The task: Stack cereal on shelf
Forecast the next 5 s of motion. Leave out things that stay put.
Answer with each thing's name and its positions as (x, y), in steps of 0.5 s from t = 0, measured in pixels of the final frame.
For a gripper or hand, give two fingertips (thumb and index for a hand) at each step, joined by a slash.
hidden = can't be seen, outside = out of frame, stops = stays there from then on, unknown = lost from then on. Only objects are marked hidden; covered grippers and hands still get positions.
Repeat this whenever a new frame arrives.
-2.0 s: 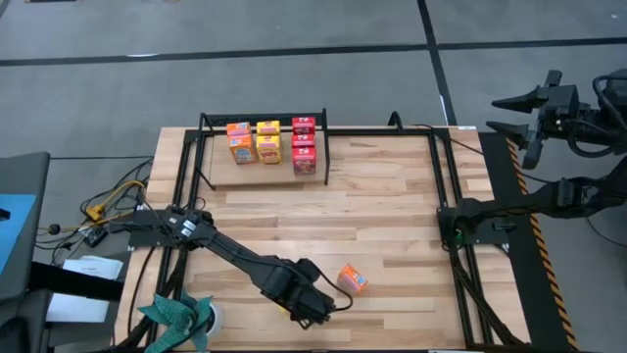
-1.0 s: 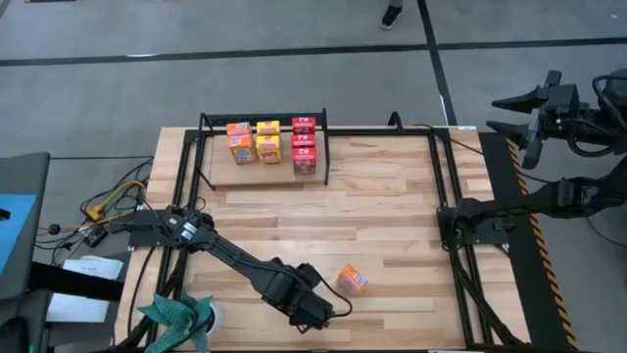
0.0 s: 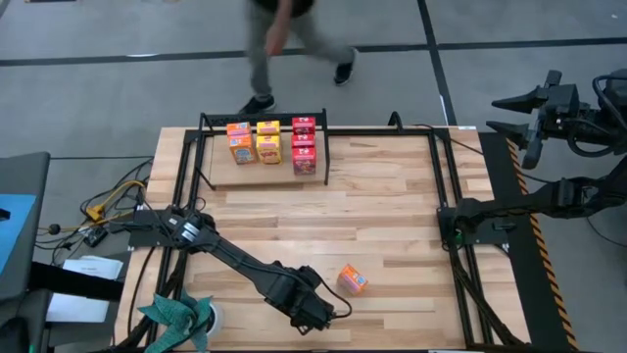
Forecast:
hand on the left: (266, 49)/(271, 56) (138, 83)/(145, 92) outside outside outside outside outside outside outside outside outside
robot's left gripper: (286, 290)/(300, 310) (288, 291)/(298, 307) (291, 294)/(297, 304) (282, 270)/(286, 280) (261, 195)/(264, 204) (267, 160)/(267, 169) (270, 159)/(268, 167) (267, 160)/(265, 169) (268, 159)/(266, 167) stops

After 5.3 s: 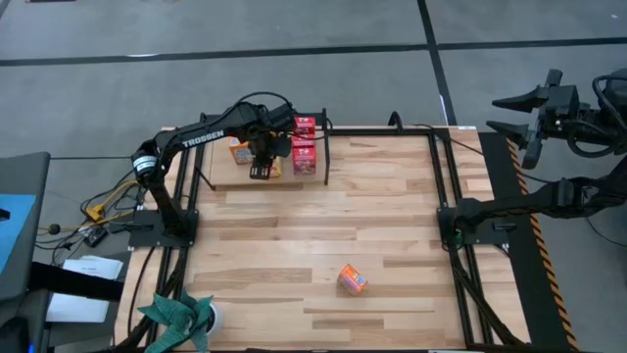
robot's left gripper: (269, 154)/(268, 162) (269, 152)/(268, 163) (269, 150)/(268, 165) (269, 151)/(269, 167) (270, 150)/(269, 169) (271, 140)/(271, 161) (292, 148)/(290, 171) (348, 199)/(341, 225) (368, 236)/(357, 260) (379, 261)/(366, 282) (370, 272)/(357, 292)

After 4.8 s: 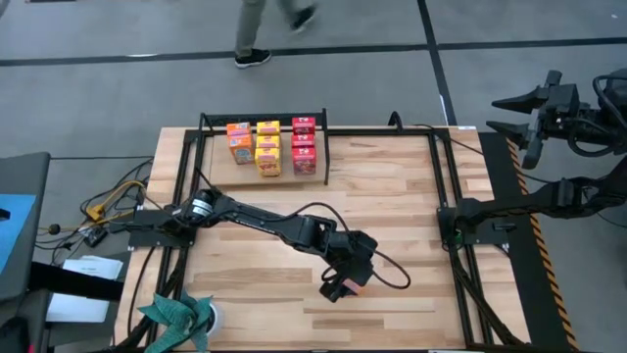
orange cereal box: (353, 279) (353, 279) (353, 279) (353, 279) (353, 279) (353, 279) (352, 276) (343, 263) (310, 229) (258, 189) (230, 172)
robot's left gripper: (374, 273)/(360, 293) (367, 269)/(354, 289) (362, 268)/(348, 287) (360, 271)/(346, 289) (359, 271)/(347, 286) (358, 272)/(348, 284) (358, 271)/(350, 282) (352, 260)/(346, 271) (314, 222)/(312, 234) (247, 173)/(250, 186) (223, 164)/(226, 175)

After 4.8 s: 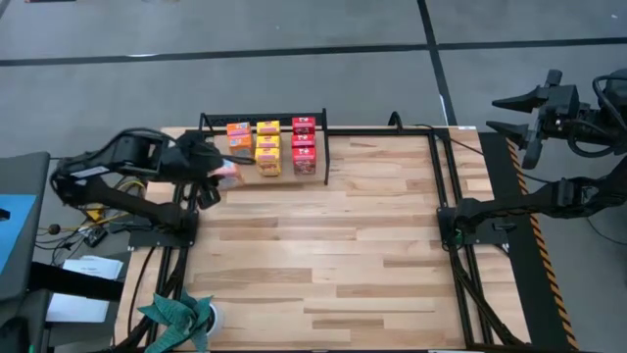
orange cereal box: (227, 175) (235, 169) (239, 165) (242, 162) stops
robot's left gripper: (221, 164)/(225, 176) (229, 160)/(232, 171) (232, 148)/(233, 159) (239, 152)/(240, 161) (239, 148)/(240, 158) (241, 149)/(241, 158) (238, 150)/(239, 159) (237, 148)/(239, 160) (237, 146)/(239, 161) (232, 133)/(237, 149) (224, 106)/(235, 117)

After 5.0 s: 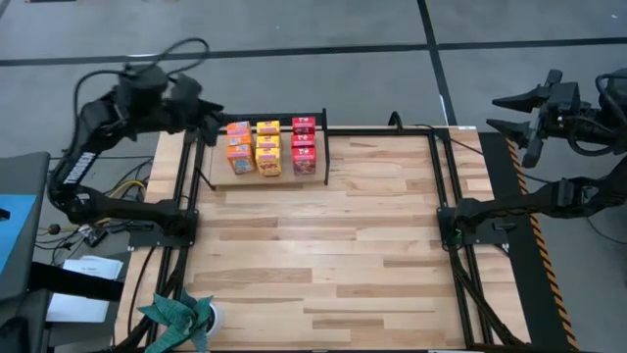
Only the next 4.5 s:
robot's left gripper: (224, 106)/(235, 117) (210, 120)/(221, 133) (223, 156)/(227, 168) (233, 172)/(234, 183) (244, 183)/(246, 194) (248, 191)/(250, 202) stops
robot's right gripper: (485, 119)/(491, 101) (520, 131)/(523, 110) (499, 151)/(498, 132) (481, 173)/(476, 155) (441, 189)/(438, 173) (418, 198)/(415, 183) (405, 197)/(404, 183) (397, 214)/(398, 201) stops

